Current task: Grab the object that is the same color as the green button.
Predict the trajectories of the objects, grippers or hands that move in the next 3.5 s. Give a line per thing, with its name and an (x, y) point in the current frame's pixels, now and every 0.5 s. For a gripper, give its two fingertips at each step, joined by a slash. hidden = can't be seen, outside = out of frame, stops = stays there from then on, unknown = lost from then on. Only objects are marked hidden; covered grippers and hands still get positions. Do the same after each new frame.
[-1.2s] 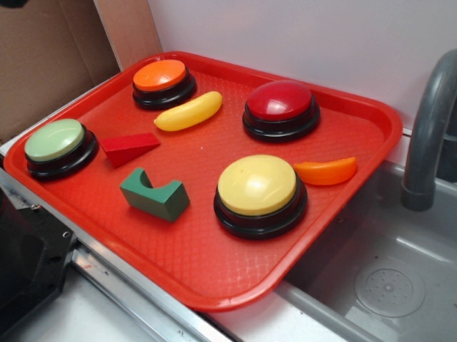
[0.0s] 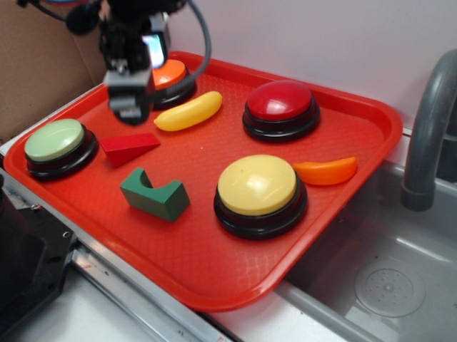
green arch block: (154, 194) (156, 196) (157, 197) (157, 198) (153, 203) (156, 181) (168, 136) (99, 41)
robot's right gripper: (167, 72)/(151, 114) (178, 135)/(124, 176) (178, 178)/(128, 215) (178, 200)/(132, 238) (168, 209)/(135, 240) (163, 211)/(143, 233) (176, 140)/(164, 163) (87, 16)/(90, 36)

